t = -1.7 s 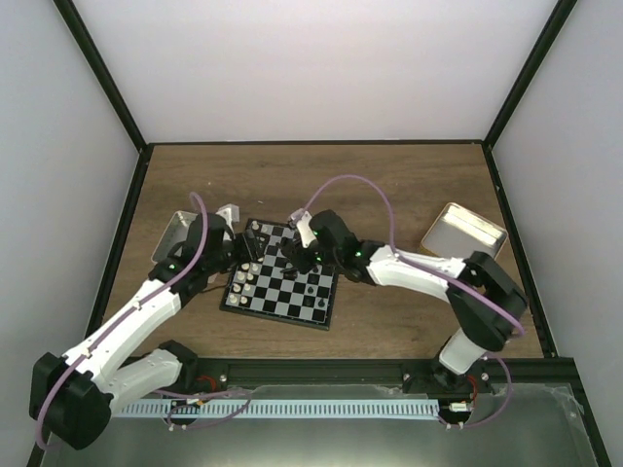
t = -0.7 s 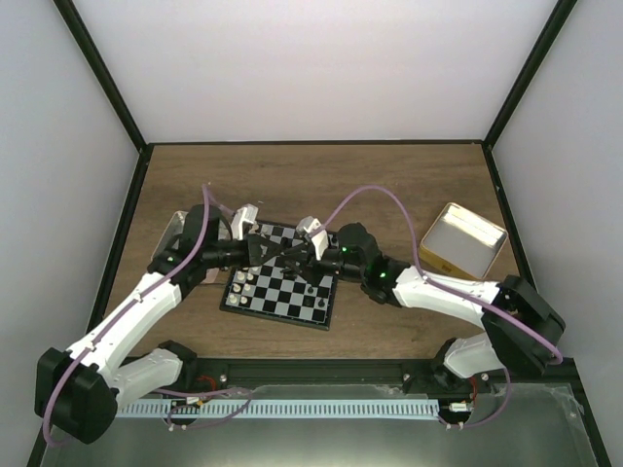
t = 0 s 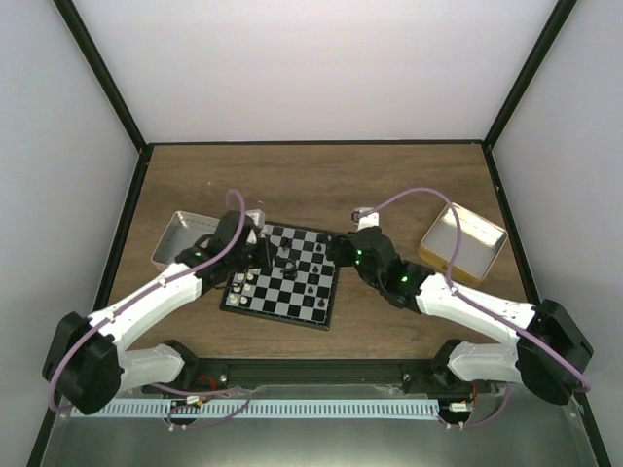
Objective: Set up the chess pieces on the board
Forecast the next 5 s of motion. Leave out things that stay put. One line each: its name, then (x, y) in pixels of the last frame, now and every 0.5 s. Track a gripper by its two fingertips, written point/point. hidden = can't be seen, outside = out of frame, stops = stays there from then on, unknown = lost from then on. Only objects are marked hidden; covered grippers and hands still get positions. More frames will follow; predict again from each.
black chess piece: (274, 258) hidden hidden hidden hidden hidden hidden (329, 268) stops
left gripper: (274, 255)/(273, 261) (313, 264)/(310, 269) (328, 266)/(323, 271) (331, 268)/(326, 271) (331, 267)/(326, 271) (332, 267)/(326, 270) (333, 266)/(326, 270) (328, 261)/(320, 266) (298, 249)/(290, 253) (294, 247)/(286, 251) (291, 248)/(283, 252)
right gripper: (329, 245)/(327, 256) (357, 243)/(353, 256) (361, 246)/(357, 259) (362, 246)/(358, 259) (362, 247)/(358, 260) (362, 247)/(358, 260) (363, 247)/(360, 260) (363, 246)/(359, 259) (350, 248)/(348, 261) (340, 246)/(338, 259) (331, 244)/(330, 258)

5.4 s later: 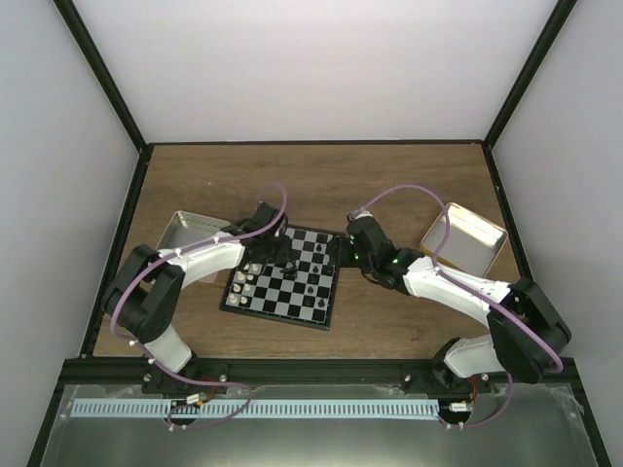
black chess pawn: (287, 270) (287, 270) (287, 270) (287, 270) (287, 270) (287, 269) (289, 264) (294, 254) (294, 243) (295, 244) hidden
left gripper: (289, 259)/(281, 263) (287, 262)/(279, 266) (280, 263)/(273, 269) (272, 264)/(266, 272) (273, 263)/(267, 272) (278, 260)/(272, 271) (283, 256)/(277, 267) (285, 247)/(281, 258) (293, 240)/(291, 247) (295, 241)/(294, 247) (320, 269)/(314, 273)
right gripper: (328, 245)/(327, 259) (326, 247)/(325, 261) (310, 255)/(310, 267) (293, 264)/(295, 274) (288, 267)/(290, 275) (287, 267)/(289, 272) (289, 261)/(290, 266) (295, 252)/(295, 257) (295, 241)/(295, 246) (313, 233)/(315, 243) (363, 242)/(360, 252)

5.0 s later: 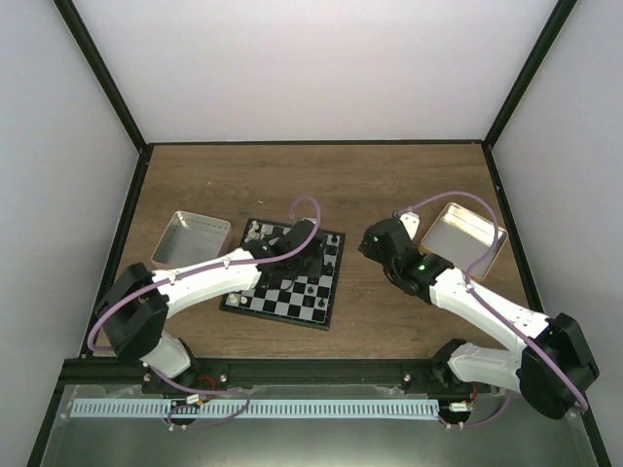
black chess piece: (290, 275) hidden hidden hidden hidden (290, 275) (290, 275) (290, 275) (290, 275) (294, 267) (298, 261)
left gripper: (320, 270)/(314, 273) (325, 274)/(320, 278) (327, 271)/(321, 275) (328, 269)/(321, 274) (309, 260)/(303, 267) (265, 244)/(262, 256) (255, 240)/(254, 255) (257, 239)/(256, 255) (263, 244)/(260, 259) (282, 249)/(278, 262) (293, 252)/(290, 261)
right gripper: (363, 242)/(360, 252) (365, 245)/(361, 254) (364, 247)/(360, 257) (362, 247)/(359, 257) (346, 244)/(344, 254) (305, 244)/(308, 257) (287, 271)/(294, 280) (287, 271)/(293, 280) (288, 273)/(291, 278) (294, 265)/(296, 270) (299, 259)/(299, 264)

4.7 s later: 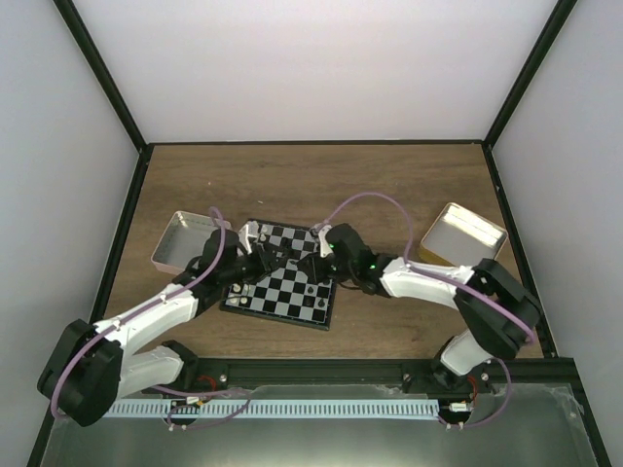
black chess piece: (296, 264) (299, 260) (301, 256) (304, 251) hidden hidden hidden hidden hidden hidden (326, 279)
left gripper: (289, 251)/(285, 263) (295, 252)/(292, 260) (301, 253)/(299, 259) (304, 249)/(302, 255) (315, 262)/(311, 268) (325, 284)/(319, 288) (328, 286)/(322, 290) (329, 283)/(323, 287) (330, 281)/(323, 285) (328, 277)/(319, 281) (304, 266)/(296, 272)
right gripper: (297, 262)/(298, 267) (300, 258)/(300, 263) (304, 254)/(304, 262) (324, 247)/(325, 263) (354, 246)/(353, 259) (367, 248)/(364, 259) (366, 250)/(363, 261) (365, 252)/(362, 262) (364, 253)/(361, 263) (361, 250)/(358, 261) (337, 241)/(335, 254)

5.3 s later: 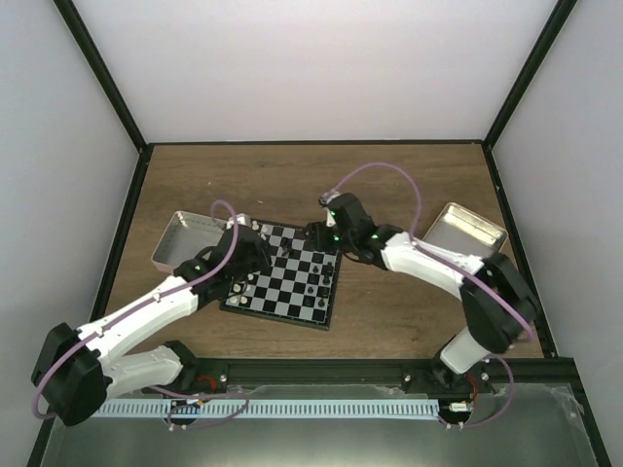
left gripper: (272, 261)/(266, 270) (267, 251)/(263, 265) (267, 250)/(264, 265) (268, 250)/(265, 265) (271, 251)/(268, 265) (274, 248)/(274, 260) (279, 242)/(280, 249) (280, 241)/(282, 245) (286, 257)/(285, 263) (307, 283)/(301, 288) (313, 301)/(306, 304)
right gripper: (305, 233)/(305, 246) (283, 244)/(288, 256) (284, 246)/(289, 255) (285, 248)/(289, 253) (289, 250)/(292, 255) (287, 243)/(290, 247) (285, 237)/(287, 241) (284, 232)/(288, 241) (300, 226)/(304, 237) (330, 223)/(331, 236) (345, 223)/(345, 235)

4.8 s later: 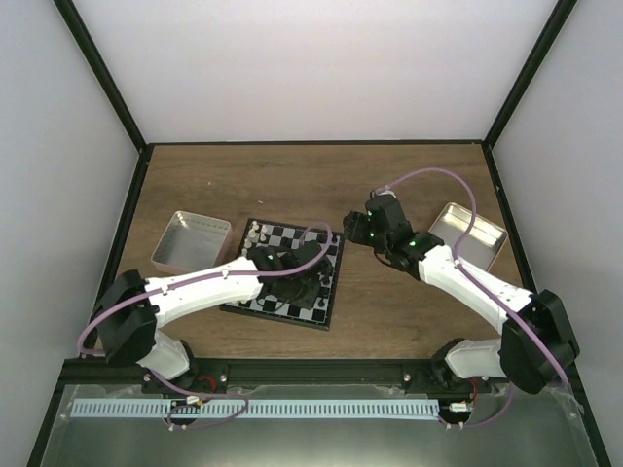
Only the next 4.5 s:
left gripper: (312, 301)/(306, 304) (314, 302)/(307, 305) (315, 303)/(308, 306) (316, 300)/(309, 304) (330, 267)/(324, 269) (334, 258)/(327, 260) (337, 253)/(330, 254) (337, 254)/(330, 255) (338, 251)/(328, 252) (337, 244)/(327, 246)
right gripper: (345, 222)/(345, 234) (346, 224)/(345, 237) (344, 230)/(344, 244) (344, 234)/(344, 247) (352, 239)/(351, 252) (366, 242)/(364, 255) (375, 244)/(373, 257) stops

